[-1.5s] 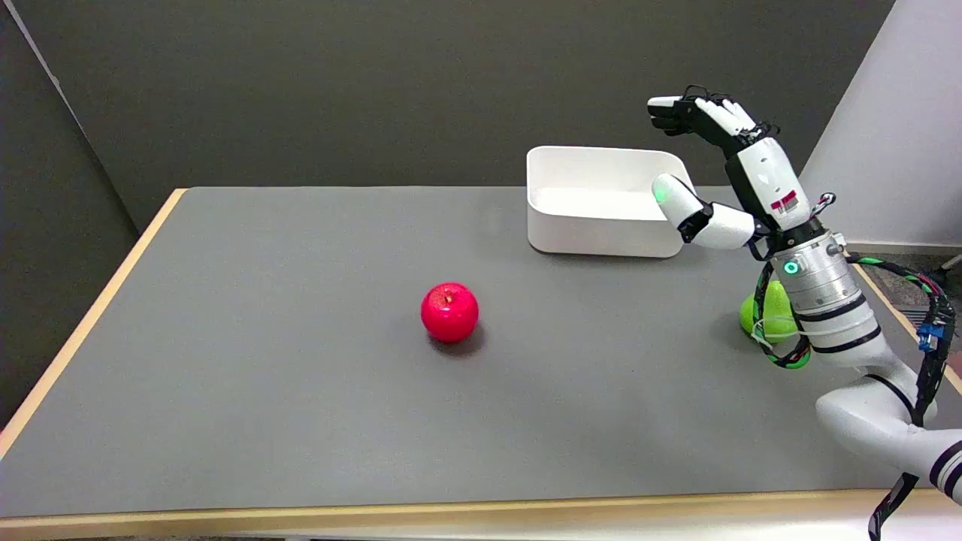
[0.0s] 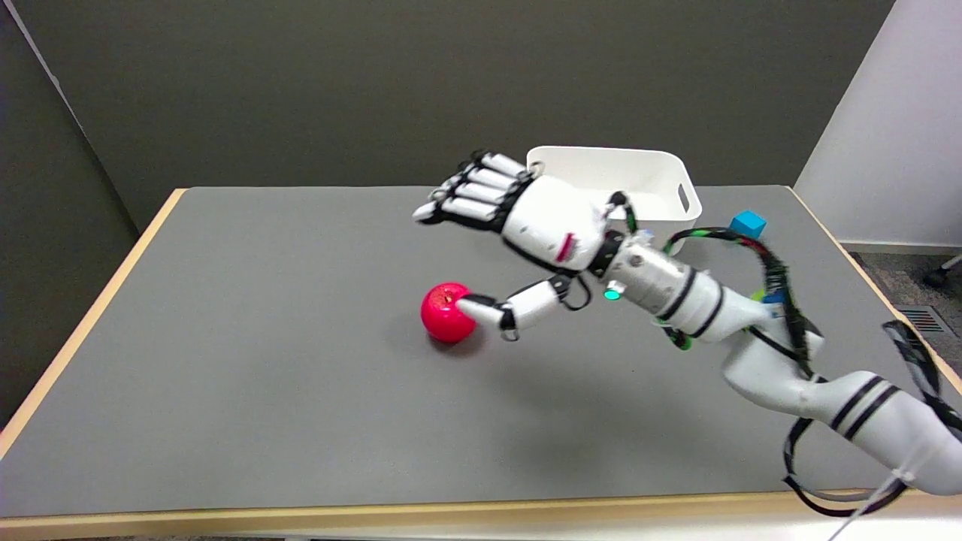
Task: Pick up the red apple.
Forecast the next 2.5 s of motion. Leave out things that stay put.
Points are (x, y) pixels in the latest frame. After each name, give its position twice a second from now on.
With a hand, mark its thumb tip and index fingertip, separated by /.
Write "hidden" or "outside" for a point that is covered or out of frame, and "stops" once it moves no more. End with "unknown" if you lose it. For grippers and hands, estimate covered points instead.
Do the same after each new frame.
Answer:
white robot hand: (458, 304)/(416, 216) (424, 333)/(386, 262) (419, 342)/(394, 287) (426, 342)/(416, 307) (426, 350)/(427, 321) (421, 340)/(425, 311)

